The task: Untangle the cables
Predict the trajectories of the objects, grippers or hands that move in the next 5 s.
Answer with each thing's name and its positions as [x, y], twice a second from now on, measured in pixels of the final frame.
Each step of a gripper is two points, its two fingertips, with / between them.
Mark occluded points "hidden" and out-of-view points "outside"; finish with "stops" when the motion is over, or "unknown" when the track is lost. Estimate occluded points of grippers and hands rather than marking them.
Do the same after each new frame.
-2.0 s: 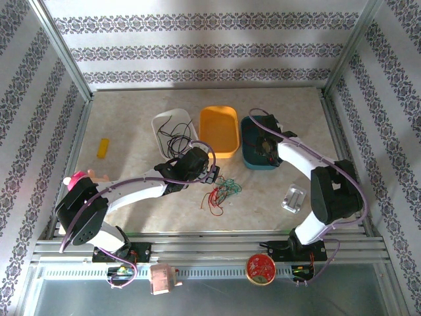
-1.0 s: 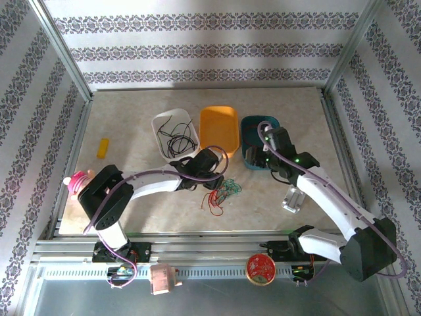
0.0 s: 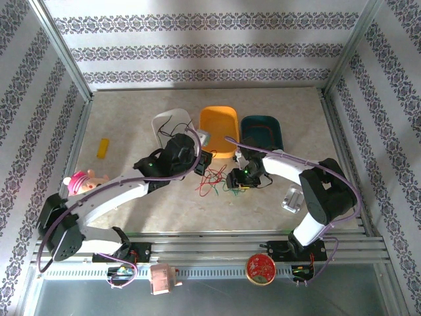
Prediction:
red cable: [209, 174] [208, 149] [217, 135] [242, 137] [262, 139] [261, 138] stops
red cable: [212, 180] [215, 182] [217, 182] [217, 181] [217, 180] [217, 180] [217, 180] [217, 180] [217, 180] [219, 179] [222, 164]
robot's left gripper: [211, 155]/[211, 155] [194, 124]/[194, 124] [180, 103]/[180, 103] [216, 118]/[216, 118] [257, 103]/[257, 103] [250, 117]/[251, 117] [246, 109]/[267, 113] [202, 142]/[224, 147] [201, 171]/[213, 177] [207, 176]/[215, 180] [207, 172]/[207, 172]
robot's right gripper: [230, 187]/[241, 187] [233, 187]/[243, 187] [236, 186]/[247, 186] [267, 143]/[280, 147] [295, 144]/[309, 151] [291, 149]/[306, 156] [285, 150]/[299, 156] [234, 179]/[247, 177] [245, 170]/[257, 172] [247, 171]/[259, 173] [249, 169]/[261, 172]

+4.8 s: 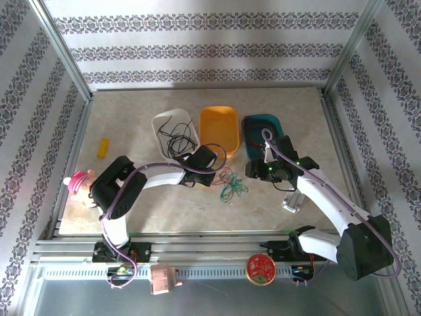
red cable: [221, 178] [222, 143] [242, 130] [264, 134] [264, 139] stops
green cable: [234, 188] [234, 185] [234, 185] [234, 185] [234, 185] [234, 186] [235, 188] [236, 189] [240, 186] [243, 183] [249, 182]
green cable: [237, 188] [237, 186] [237, 186] [237, 186] [237, 186] [237, 187] [236, 190] [238, 191] [242, 188] [246, 186] [255, 184]
robot's left gripper: [209, 176]/[209, 176] [205, 139]/[205, 139] [223, 115]/[223, 115] [240, 117]/[258, 121] [212, 150]/[229, 156] [211, 172]/[224, 178] [219, 172]/[232, 179] [227, 174]/[227, 174] [225, 171]/[225, 171] [217, 172]/[222, 174] [207, 170]/[216, 175]
robot's right gripper: [247, 171]/[259, 173] [257, 161]/[269, 164] [279, 157]/[291, 163] [284, 162]/[295, 170] [245, 183]/[258, 183] [238, 194]/[247, 194] [241, 195]/[242, 195] [252, 181]/[252, 181] [259, 175]/[259, 175] [259, 178]/[259, 178] [267, 181]/[267, 181]

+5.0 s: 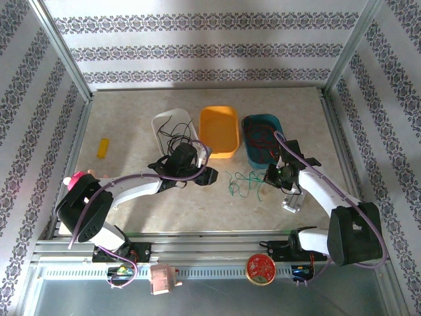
short green cable: [234, 185] [234, 185] [227, 188] [223, 182] [222, 176] [222, 165] [222, 150] [222, 134] stops
green cable: [249, 182] [249, 182] [254, 183] [257, 187] stops
robot's left gripper: [207, 171]/[216, 175] [223, 180]/[234, 186] [226, 184]/[226, 184] [221, 172]/[221, 172] [222, 169]/[222, 169] [214, 157]/[214, 157] [209, 139]/[209, 139] [211, 121]/[220, 120] [216, 127]/[235, 134] [230, 174]/[242, 184] [240, 181]/[241, 181]
robot's right gripper: [267, 181]/[267, 181] [268, 181]/[268, 181] [264, 180]/[272, 183] [237, 181]/[248, 180] [219, 189]/[227, 186] [233, 177]/[233, 177] [233, 171]/[242, 171] [252, 164]/[262, 166] [257, 172]/[269, 175] [265, 182]/[277, 186] [259, 187]/[271, 191]

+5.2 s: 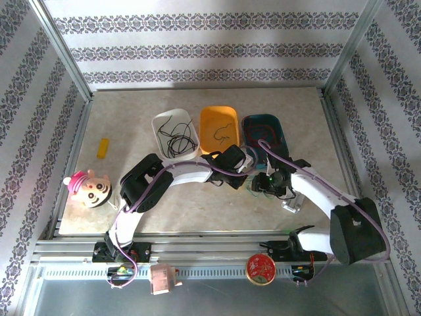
green cable: [255, 186] [252, 180] [224, 144] [217, 128] [220, 127] stops
green cable: [261, 188] [261, 187] [262, 183] [261, 181] [261, 180] [260, 178] [246, 169] [239, 157] [233, 146] [226, 137] [220, 135]
robot's left gripper: [242, 181]/[242, 181] [237, 173]/[237, 173] [203, 146]/[203, 146] [192, 131]/[192, 131] [200, 120]/[202, 120] [200, 127]/[217, 124] [222, 152]/[236, 152] [237, 162]/[239, 162] [236, 153]/[236, 153] [218, 137]/[218, 137] [216, 128]/[216, 128]
robot's right gripper: [255, 189]/[266, 191] [259, 192]/[259, 192] [262, 189]/[262, 189] [262, 189]/[262, 189] [261, 185]/[261, 185] [260, 184]/[260, 184] [245, 176]/[245, 176] [242, 176]/[242, 176] [244, 167]/[244, 167] [259, 170]/[267, 172] [258, 170]/[268, 172]

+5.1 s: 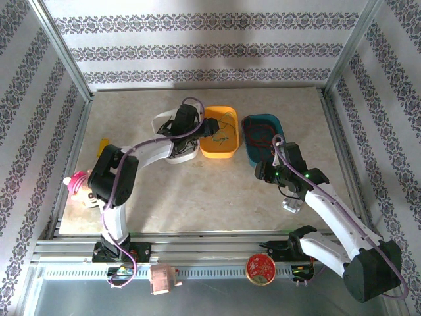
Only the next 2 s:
robot's left gripper: [212, 126]/[217, 125] [190, 122]/[210, 119] [105, 161]/[130, 152] [105, 166]/[128, 161] [119, 151]/[142, 149]
robot's right gripper: [258, 170]/[267, 172] [266, 168]/[278, 171] [287, 151]/[311, 159] [284, 142]/[307, 147] [273, 145]/[296, 146]

